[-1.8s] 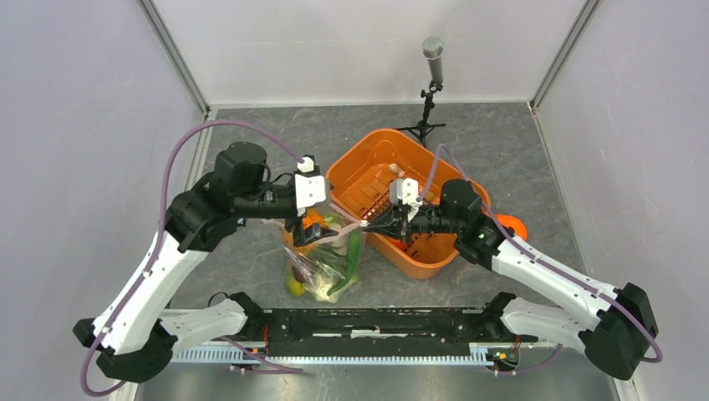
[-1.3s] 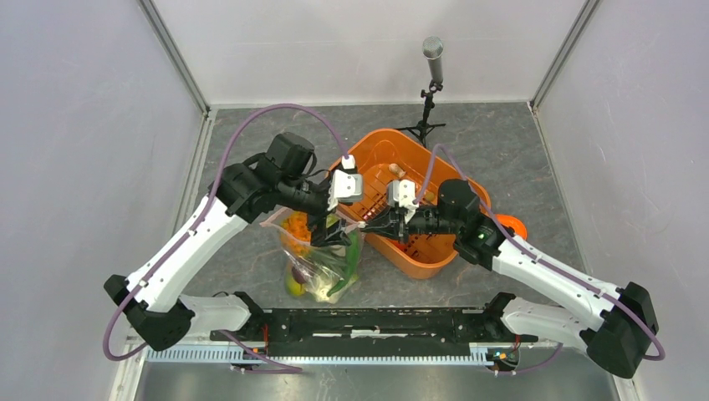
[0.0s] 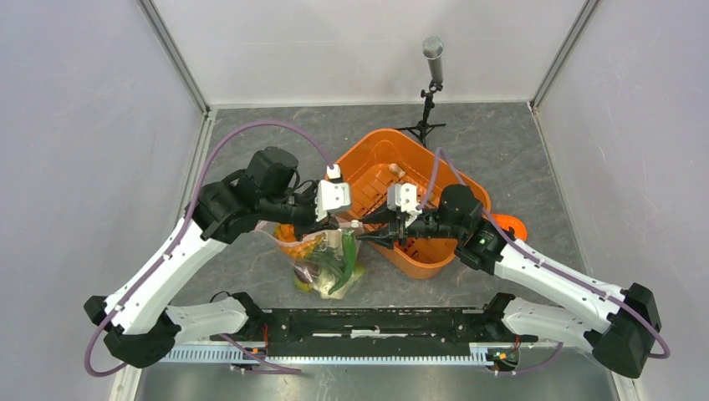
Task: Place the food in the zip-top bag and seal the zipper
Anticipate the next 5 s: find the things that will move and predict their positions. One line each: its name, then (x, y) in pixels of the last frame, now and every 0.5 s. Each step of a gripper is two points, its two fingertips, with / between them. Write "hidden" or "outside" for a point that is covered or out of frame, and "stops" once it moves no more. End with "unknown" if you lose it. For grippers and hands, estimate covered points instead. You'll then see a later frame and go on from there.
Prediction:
robot's left gripper: (338, 227)/(338, 227) (340, 227)/(340, 227) (341, 214)/(343, 235) (360, 213)/(361, 230) (358, 220)/(359, 231) (359, 226)/(359, 228) (348, 226)/(348, 228) (341, 230)/(341, 232) (343, 229)/(344, 231) (343, 228)/(343, 230) (324, 227)/(325, 229)
robot's right gripper: (355, 236)/(356, 222) (350, 234)/(350, 226) (350, 231)/(350, 231) (352, 231)/(352, 231) (352, 230)/(352, 230) (352, 229)/(352, 229) (354, 230)/(354, 230) (349, 241)/(350, 218) (342, 238)/(342, 225) (341, 230)/(341, 230) (346, 222)/(346, 222)

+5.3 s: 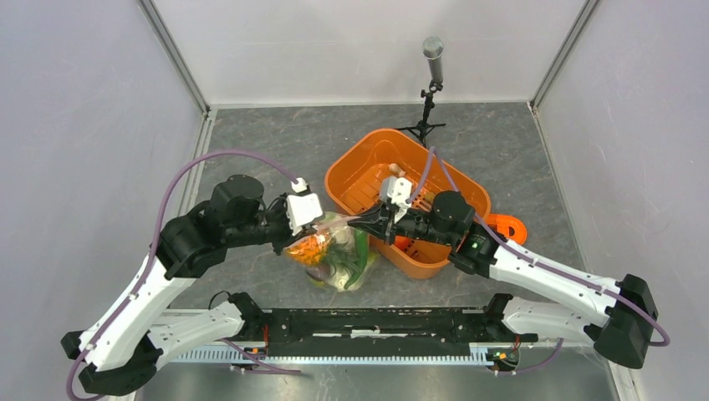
clear zip-top bag of vegetables: (333, 251) (338, 239) (340, 246) (342, 250) (342, 246) (342, 246) (343, 245) (344, 245) (326, 221) (322, 219) (332, 230)
robot's left gripper: (313, 227)/(313, 229) (283, 233)/(283, 233) (294, 196)/(315, 229) (313, 222)/(316, 229) (303, 204)/(313, 226) (275, 192)/(303, 215) (277, 206)/(295, 215) (297, 225)/(297, 225) (287, 189)/(287, 189) (270, 201)/(270, 201) (271, 203)/(277, 206)
robot's right gripper: (350, 217)/(350, 217) (364, 202)/(364, 202) (357, 219)/(357, 219) (358, 223)/(358, 223) (360, 217)/(360, 217) (360, 216)/(360, 216) (360, 216)/(360, 216) (360, 215)/(360, 215) (355, 208)/(355, 208) (345, 196)/(345, 196) (352, 197)/(352, 197)

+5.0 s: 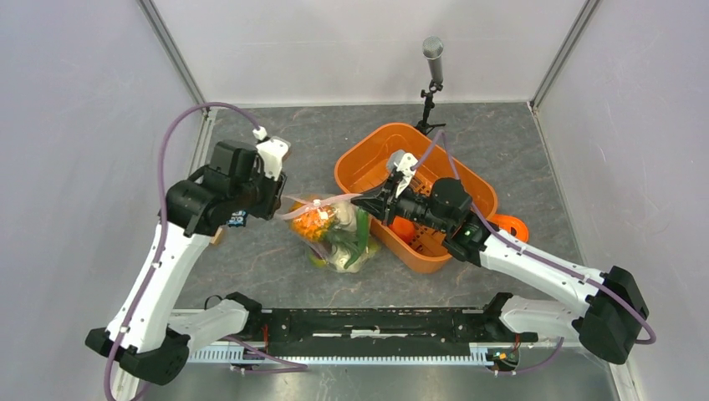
clear zip-top bag of vegetables: (333, 231) (337, 233) (339, 235) (338, 234) (338, 234) (338, 233) (337, 231) (334, 225) (327, 216) (319, 205) (311, 194)
robot's left gripper: (267, 199)/(279, 205) (300, 183)/(317, 210) (319, 194)/(323, 210) (321, 208)/(321, 208) (314, 210)/(314, 210) (305, 210)/(305, 210) (287, 211)/(287, 211) (257, 187)/(277, 219) (234, 157)/(272, 175) (243, 165)/(279, 170) (241, 173)/(275, 168)
robot's right gripper: (353, 196)/(353, 196) (351, 203)/(351, 203) (350, 206)/(350, 206) (352, 202)/(352, 202) (356, 200)/(356, 200) (360, 199)/(360, 199) (367, 194)/(367, 194) (360, 189)/(360, 189) (313, 182)/(329, 157) (360, 163)/(388, 140) (425, 164)/(460, 156)

